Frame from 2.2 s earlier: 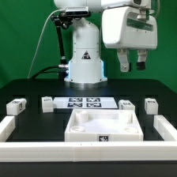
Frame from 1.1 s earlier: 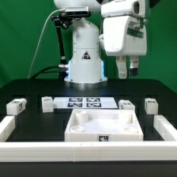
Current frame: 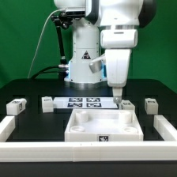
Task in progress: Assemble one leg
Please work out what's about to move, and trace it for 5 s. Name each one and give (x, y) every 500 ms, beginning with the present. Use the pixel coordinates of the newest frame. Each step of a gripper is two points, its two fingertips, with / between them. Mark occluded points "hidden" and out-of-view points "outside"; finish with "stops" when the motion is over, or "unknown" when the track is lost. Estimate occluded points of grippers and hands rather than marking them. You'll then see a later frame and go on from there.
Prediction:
white square tabletop: (104, 126) (104, 126) (104, 126) (104, 126) (104, 126) (104, 126) (104, 126) (102, 126) (101, 127) (110, 128) (118, 128)
gripper: (120, 100)/(120, 95) (109, 119)/(110, 110) (109, 119)/(110, 110) (109, 119)/(110, 110) (106, 119)/(108, 109) (106, 123)/(108, 113) (106, 121)/(107, 116) (106, 119)/(106, 118) (106, 119)/(106, 118) (111, 120)/(111, 119) (116, 120)/(116, 119)

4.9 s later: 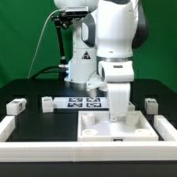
white square tabletop: (115, 128) (127, 128) stops
gripper: (113, 120)/(112, 119) (124, 120)/(124, 119) (124, 120)/(124, 119) (124, 121)/(123, 118) (126, 125)/(122, 115) (126, 120)/(124, 111) (136, 106)/(136, 99) (127, 107)/(140, 101) (130, 104)/(154, 102) (137, 102)/(162, 101) (135, 97)/(158, 98)

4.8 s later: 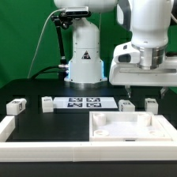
white table leg: (151, 106) (151, 106) (151, 106) (151, 106) (151, 106) (152, 106) (153, 90) (158, 91) (162, 83) (168, 80) (167, 79)
gripper: (135, 98)/(158, 99) (135, 94)/(158, 95) (140, 96)/(163, 97) (141, 103)/(163, 104) (145, 104)/(159, 104) (147, 104)/(157, 104) (147, 91)/(157, 91) (152, 90)/(163, 90) (156, 85)/(167, 84) (167, 79)/outside (161, 79)/(172, 77)

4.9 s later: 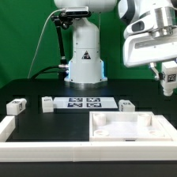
white square tabletop: (127, 129) (127, 129) (127, 129) (127, 129) (127, 129) (127, 129) (125, 128) (124, 128) stops
white table leg: (169, 78) (160, 84) (160, 85) (159, 92) (163, 100) (163, 111) (158, 115) (155, 117) (153, 117) stops
gripper: (164, 79)/(175, 77) (153, 85)/(164, 83) (152, 85)/(164, 84) (149, 96)/(160, 95) (151, 100)/(163, 99) (155, 111)/(167, 109) (149, 116)/(161, 115) (144, 120)/(157, 119) (139, 120)/(161, 118) (136, 121)/(164, 118) (138, 113)/(167, 111)

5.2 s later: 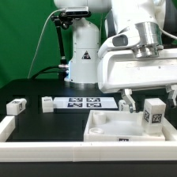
white square tabletop: (124, 127) (124, 127) (124, 127) (124, 128) (127, 129) (129, 130) (131, 131) stops
white table leg: (153, 118) (153, 118) (153, 118) (154, 118) (155, 118) (158, 119) (162, 120) (161, 120) (161, 120) stops
gripper: (138, 112)/(168, 109) (141, 114)/(169, 107) (140, 117)/(168, 109) (142, 117)/(165, 111) (147, 115)/(162, 113) (150, 114)/(163, 115) (159, 113)/(165, 117) (157, 111)/(169, 119) (147, 112)/outside (142, 118)/(175, 114) (147, 118)/(171, 115)

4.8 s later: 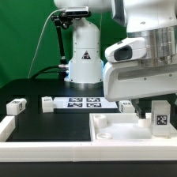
gripper: (143, 119)/(175, 114) (151, 117)/(166, 116) (150, 116)/(161, 118) (156, 114)/(157, 119) (159, 112)/(159, 122) (152, 111)/(174, 119) (146, 115)/outside (148, 116)/outside (153, 116)/(169, 116) (153, 116)/(167, 118) (159, 115)/(164, 120)

